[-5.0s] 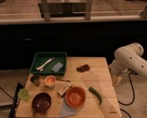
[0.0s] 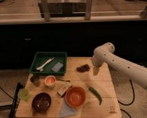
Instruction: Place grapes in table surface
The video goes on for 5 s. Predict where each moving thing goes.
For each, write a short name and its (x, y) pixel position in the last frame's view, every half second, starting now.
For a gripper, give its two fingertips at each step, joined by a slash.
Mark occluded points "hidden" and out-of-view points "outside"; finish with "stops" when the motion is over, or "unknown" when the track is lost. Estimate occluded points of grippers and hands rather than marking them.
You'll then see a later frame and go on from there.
robot's right gripper: (95, 75)/(91, 61) (94, 74)/(90, 61) (93, 74)/(89, 61) (92, 74)/(89, 61) (92, 74)/(88, 61) (91, 74)/(88, 62) (91, 73)/(87, 62) (91, 73)/(86, 62) stops

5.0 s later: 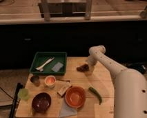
bunch of dark red grapes: (83, 68) (84, 69) (84, 69) (84, 69) (84, 70) (84, 70) (84, 71) (84, 71) (85, 72) stops
robot's right gripper: (91, 74)/(86, 63) (90, 73)/(87, 63) (90, 72)/(87, 65) (90, 70)/(88, 67) (90, 68)/(90, 67) (90, 69)/(89, 67) (90, 69)/(89, 68) (89, 69)/(88, 68) (89, 70)/(88, 68) (90, 70)/(89, 69) (91, 71)/(90, 70)

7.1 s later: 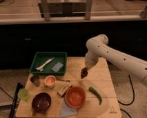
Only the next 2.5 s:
bunch of dark red grapes: (84, 73) (85, 73) (85, 72) (86, 73) (88, 73) (89, 74)
robot's right gripper: (89, 70)/(87, 69) (89, 69)/(87, 68) (89, 69)/(88, 68) (91, 70)/(89, 69) (92, 70)/(91, 69) (93, 71)/(92, 70)

